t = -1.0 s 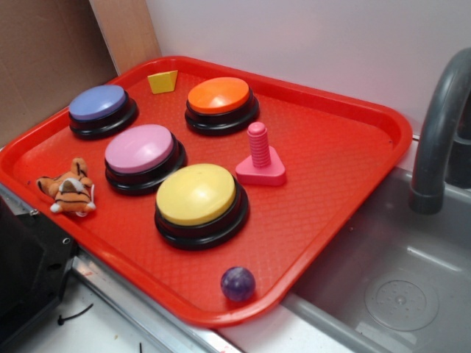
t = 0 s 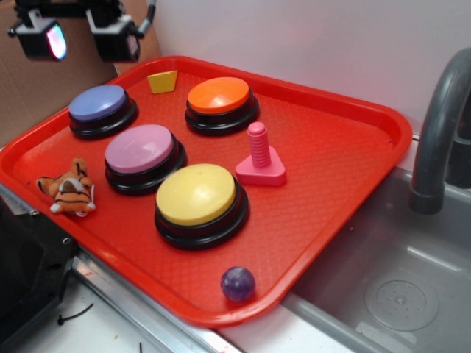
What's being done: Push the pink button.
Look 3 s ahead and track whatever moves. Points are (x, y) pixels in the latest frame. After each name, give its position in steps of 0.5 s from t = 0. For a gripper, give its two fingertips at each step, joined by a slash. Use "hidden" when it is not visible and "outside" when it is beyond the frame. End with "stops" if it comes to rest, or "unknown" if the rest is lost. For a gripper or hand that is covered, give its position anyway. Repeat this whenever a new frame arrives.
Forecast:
robot's right gripper: (62, 58)/(119, 58) (79, 113)/(134, 112) (93, 132)/(146, 130) (83, 129)/(137, 128) (74, 108)/(128, 107) (68, 97)/(123, 95) (63, 88)/(118, 85)

